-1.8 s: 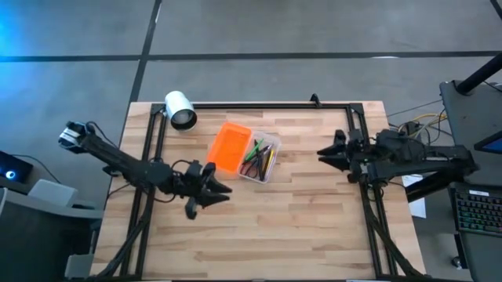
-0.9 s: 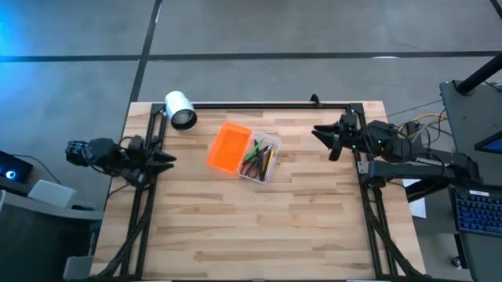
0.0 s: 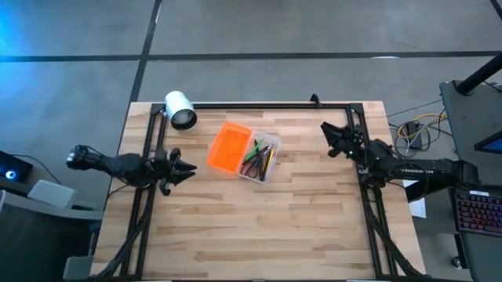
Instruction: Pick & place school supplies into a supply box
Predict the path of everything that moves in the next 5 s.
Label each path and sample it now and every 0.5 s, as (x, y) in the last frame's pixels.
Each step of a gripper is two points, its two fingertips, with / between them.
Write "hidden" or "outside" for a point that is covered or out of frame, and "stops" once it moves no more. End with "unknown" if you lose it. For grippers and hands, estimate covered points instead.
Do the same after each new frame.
robot's left gripper: (195, 168)/(194, 173) (198, 162)/(197, 166) (198, 156)/(198, 159) (197, 156)/(197, 159) (198, 156)/(197, 160) (198, 156)/(197, 159) (198, 156)/(198, 160) (183, 127)/(181, 126) (184, 126)/(182, 124) (200, 149)/(202, 149) (207, 154)/(208, 155)
robot's right gripper: (321, 125)/(322, 123) (313, 147)/(312, 143) (315, 149)/(315, 144) (317, 148)/(316, 144) (338, 152)/(335, 147) (343, 155)/(340, 150) (341, 156)/(338, 151) (339, 140)/(337, 136) (347, 122)/(345, 121) (313, 134)/(312, 134) (303, 151)/(305, 151)

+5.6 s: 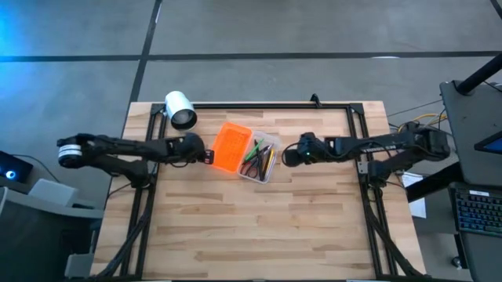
plastic supply box with orange lid: (244, 153) (245, 153) (251, 152) (256, 150) (251, 149) (248, 149) stops
robot's left gripper: (206, 152)/(206, 152) (212, 153)/(212, 153) (222, 150)/(222, 150) (236, 141)/(236, 141) (238, 139)/(238, 139) (239, 144)/(239, 144) (242, 148)/(242, 148) (248, 158)/(248, 158) (248, 145)/(248, 145) (229, 148)/(229, 148) (215, 156)/(215, 156)
robot's right gripper: (292, 157)/(292, 157) (290, 161)/(290, 161) (284, 164)/(284, 164) (283, 166)/(283, 166) (274, 163)/(274, 163) (259, 163)/(259, 163) (266, 161)/(266, 161) (268, 157)/(268, 157) (264, 157)/(264, 157) (279, 144)/(279, 144) (301, 149)/(301, 149)

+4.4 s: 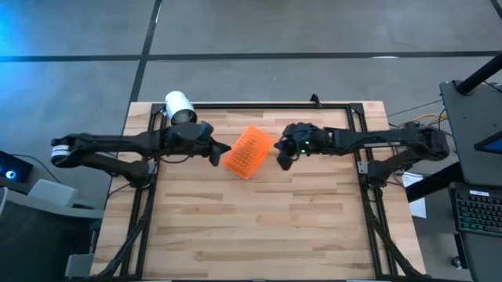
robot's left gripper: (231, 146)/(231, 146) (216, 155)/(216, 155) (219, 169)/(219, 169) (203, 162)/(203, 162) (195, 164)/(195, 164) stops
robot's right gripper: (272, 145)/(272, 145) (296, 150)/(296, 150) (305, 153)/(305, 153) (312, 159)/(312, 159) (312, 157)/(312, 157) (313, 158)/(313, 158) (312, 160)/(312, 160) (315, 161)/(315, 161) (327, 161)/(327, 161) stops

